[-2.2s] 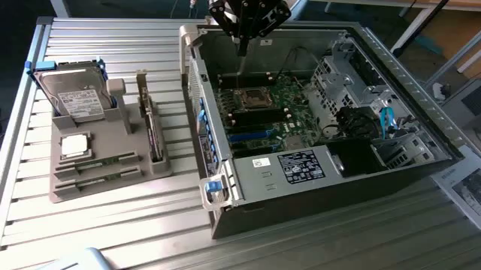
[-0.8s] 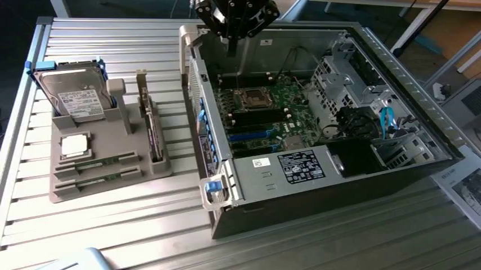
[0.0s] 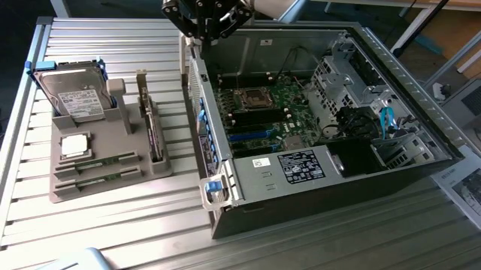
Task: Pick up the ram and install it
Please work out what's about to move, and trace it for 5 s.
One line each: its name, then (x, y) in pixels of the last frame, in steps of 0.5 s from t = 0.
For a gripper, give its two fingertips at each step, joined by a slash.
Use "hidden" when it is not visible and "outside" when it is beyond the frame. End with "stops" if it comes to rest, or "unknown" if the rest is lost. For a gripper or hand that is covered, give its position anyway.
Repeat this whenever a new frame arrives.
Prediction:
gripper: (191, 82)/(191, 82) (174, 81)/(174, 81) (160, 81)/(160, 81) (143, 80)/(143, 80) (123, 80)/(123, 80) (106, 79)/(106, 79) (89, 78)/(89, 78) (80, 78)/(80, 78) stops

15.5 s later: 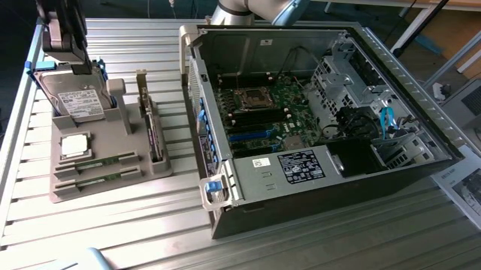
gripper: (79, 85)/(79, 85) (79, 85)/(79, 85) (79, 85)/(79, 85) (75, 90)/(75, 90) (71, 96)/(71, 96) (68, 100)/(68, 100) (68, 100)/(68, 100) (69, 99)/(67, 102) (71, 96)/(65, 105) (71, 96)/(65, 105) (70, 100)/(65, 109)

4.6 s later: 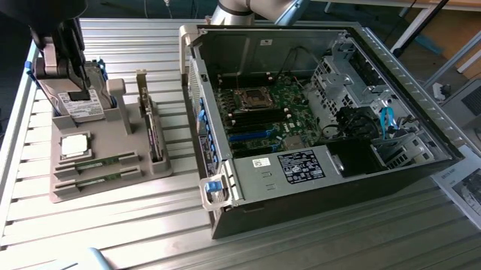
gripper: (71, 96)/(65, 105) (70, 102)/(65, 110) (71, 111)/(66, 120) (72, 118)/(67, 128) (73, 124)/(68, 133) (74, 129)/(69, 138) (74, 129)/(69, 138) (76, 131)/(70, 141) (78, 135)/(73, 144) stops

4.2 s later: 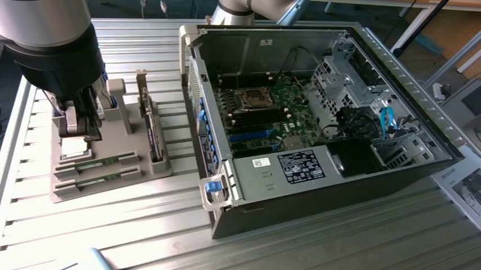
gripper: (78, 135)/(73, 144) (78, 135)/(73, 144) (78, 135)/(73, 144) (78, 135)/(73, 144) (79, 137)/(74, 146) (80, 139)/(75, 149) (82, 142)/(77, 152) (83, 145)/(79, 154) stops

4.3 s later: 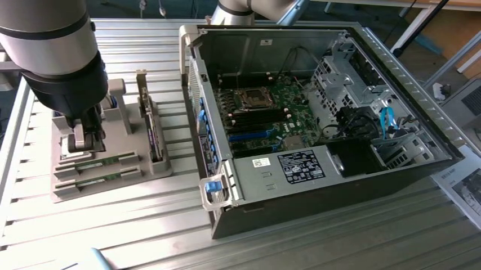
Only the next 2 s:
gripper: (83, 147)/(79, 157) (81, 147)/(76, 157) (80, 149)/(76, 159) (79, 156)/(74, 165) (80, 158)/(75, 168)

